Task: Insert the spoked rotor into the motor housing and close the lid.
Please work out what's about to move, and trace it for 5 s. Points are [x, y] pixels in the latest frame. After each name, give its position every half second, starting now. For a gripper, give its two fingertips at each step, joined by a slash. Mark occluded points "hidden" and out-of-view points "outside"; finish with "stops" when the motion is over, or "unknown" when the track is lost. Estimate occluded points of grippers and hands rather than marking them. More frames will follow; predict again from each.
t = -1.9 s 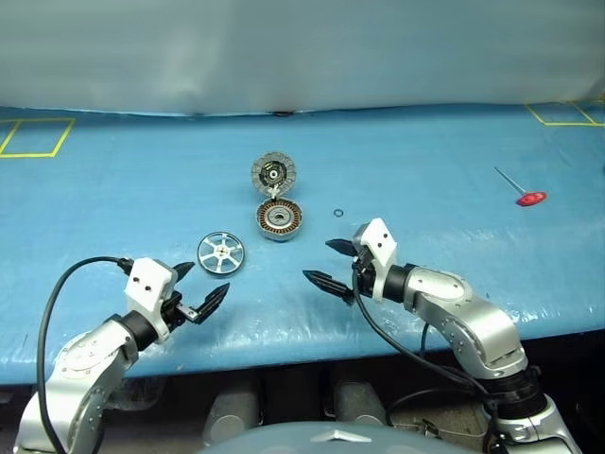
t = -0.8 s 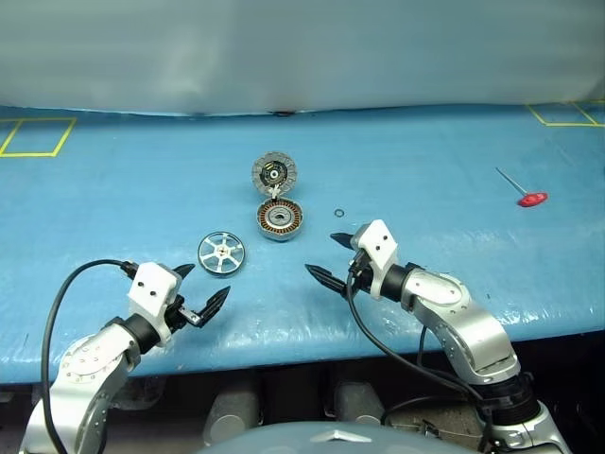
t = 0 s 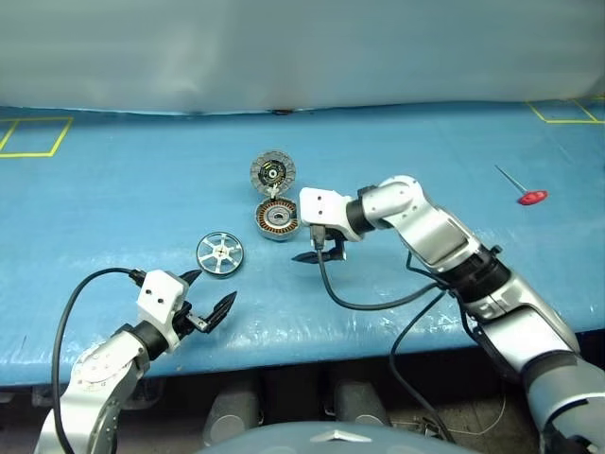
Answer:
motor housing with hinged lid: [275, 196] [275, 196] [272, 195] [270, 195] [270, 197] [269, 204] [271, 227] [275, 241] [270, 242] [264, 244] [265, 243]
spoked rotor: [220, 254] [220, 254] [217, 255] [216, 255] [215, 255] [214, 255] [216, 254] [215, 255] [212, 257] stops
small black ring: hidden [337, 213] [335, 212] [334, 211] [333, 211] [332, 211] hidden [330, 213] [327, 214] [324, 214] hidden
left gripper: [202, 270]/[237, 291] [205, 275]/[240, 296] [207, 278]/[241, 299] [207, 280]/[241, 301] [208, 281]/[243, 302] [209, 280]/[244, 301] [211, 279]/[246, 299] [215, 278]/[249, 298] [215, 279]/[250, 300] stops
right gripper: [304, 225]/[291, 259] [291, 218]/[288, 253] [283, 216]/[283, 252] [279, 217]/[280, 252] [279, 223]/[281, 242] [279, 231]/[282, 248] [282, 255]/[287, 271] [285, 269]/[290, 286] [280, 271]/[285, 289] stops

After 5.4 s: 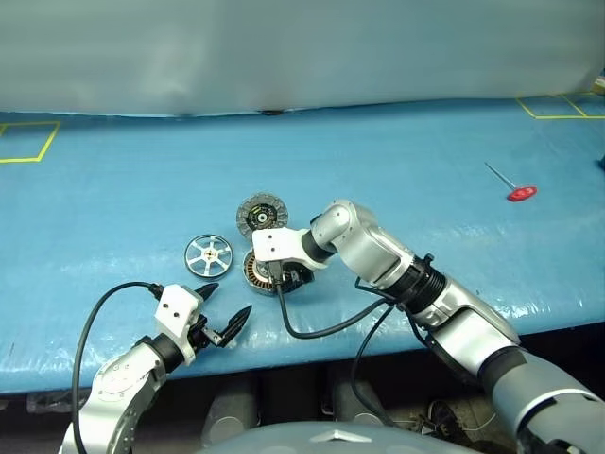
right gripper: [277, 272]/[283, 290] [280, 270]/[284, 290] [261, 227]/[259, 234] [328, 156]/[316, 159] [334, 203]/[320, 204] [333, 203]/[315, 202] [330, 208]/[317, 208] [328, 211]/[320, 212] [323, 210]/[318, 213] [302, 221]/[298, 224] [277, 241]/[274, 244]

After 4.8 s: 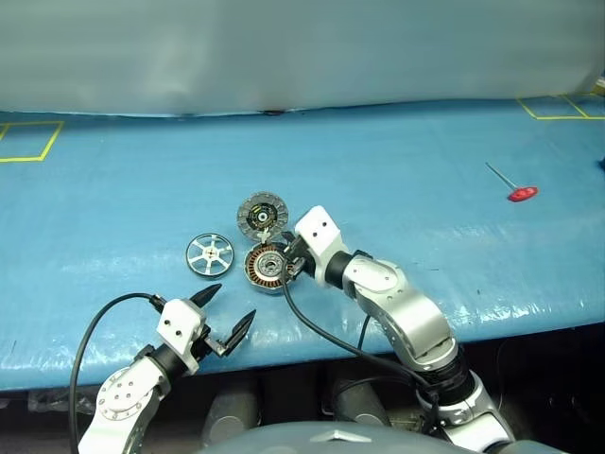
left gripper: [221, 285]/[256, 309] [222, 286]/[256, 310] [222, 287]/[255, 311] [222, 287]/[255, 311] [222, 287]/[256, 312] [210, 275]/[243, 302] [187, 254]/[220, 286] [183, 223]/[199, 261] [205, 234]/[207, 268] [209, 242]/[208, 276] [209, 242]/[206, 274]
right gripper: [285, 232]/[281, 235] [266, 255]/[263, 258] [268, 261]/[265, 264] [268, 258]/[265, 265] [260, 237]/[255, 243] [266, 233]/[263, 238] [270, 238]/[269, 242] [258, 263]/[257, 267] [270, 268]/[269, 271] [292, 275]/[292, 278] [290, 272]/[289, 275]

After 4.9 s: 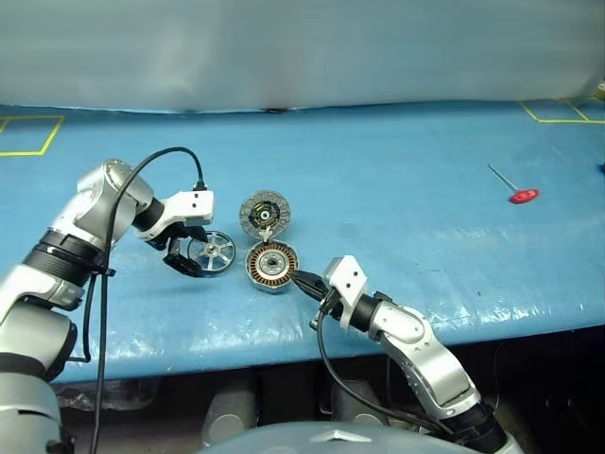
left gripper: [208, 242]/[204, 275] [214, 239]/[211, 270] [219, 238]/[217, 267] [221, 240]/[220, 270] [219, 236]/[216, 265] [224, 237]/[222, 258] [220, 239]/[219, 262] [223, 235]/[222, 266] [222, 234]/[222, 266] [222, 239]/[221, 264] [222, 241]/[219, 263]
right gripper: [290, 271]/[289, 274] [290, 275]/[289, 278] [290, 277]/[289, 280] [288, 279]/[287, 282] [287, 283]/[286, 286] stops

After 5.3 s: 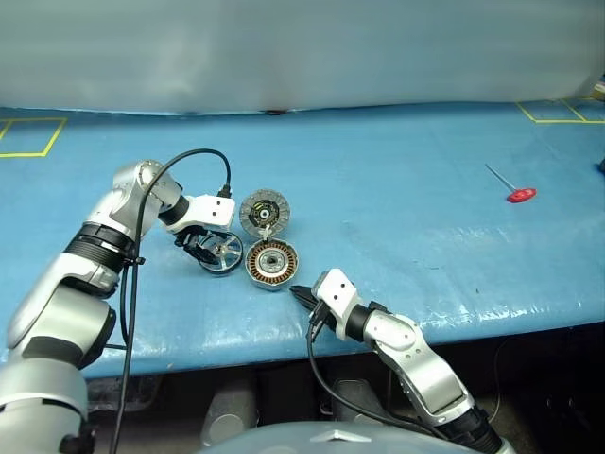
spoked rotor: [219, 253] [218, 256] [204, 252] [251, 244] [265, 246] [267, 252] [267, 255] [270, 258] stops
left gripper: [222, 242]/[217, 263] [222, 250]/[216, 265] [208, 240]/[203, 263] [252, 228]/[249, 255] [265, 229]/[262, 257] [267, 234]/[262, 262] [269, 239]/[263, 267] [271, 239]/[262, 271] [274, 239]/[261, 275] [271, 244]/[260, 282] [261, 269]/[258, 287]
right gripper: [290, 287]/[289, 289] [289, 285]/[289, 288] [292, 282]/[291, 285] [294, 281]/[293, 285] [302, 276]/[301, 279] [309, 274]/[308, 277] [307, 277]/[306, 281] [307, 278]/[306, 281] [307, 278]/[306, 282] [311, 272]/[310, 276] [300, 249]/[299, 253]

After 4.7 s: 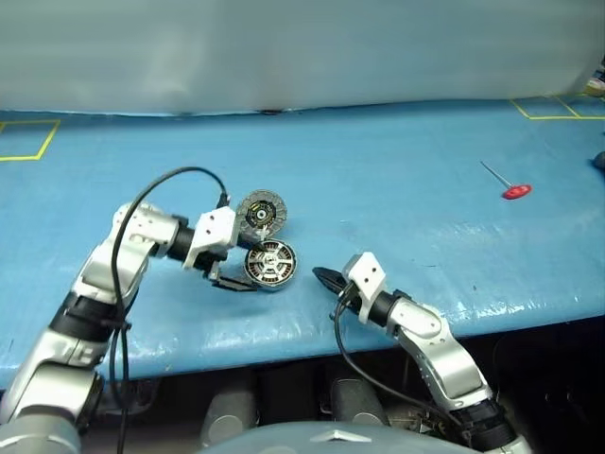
left gripper: [268, 250]/[258, 288] [257, 282]/[257, 286] [254, 287]/[255, 290] [251, 291]/[253, 294] [252, 292]/[254, 295] [255, 293]/[256, 296] [255, 294]/[257, 297] [257, 296]/[259, 299] [257, 296]/[259, 299] [252, 293]/[254, 296] [246, 292]/[248, 296]
right gripper: [313, 268]/[312, 271] [291, 236]/[290, 240] [277, 244]/[276, 248] [264, 252]/[263, 255] [258, 254]/[257, 257] [257, 255]/[256, 257] [260, 257]/[259, 260] [255, 252]/[254, 254] [267, 259]/[266, 262] [270, 219]/[269, 222] [278, 183]/[277, 185]

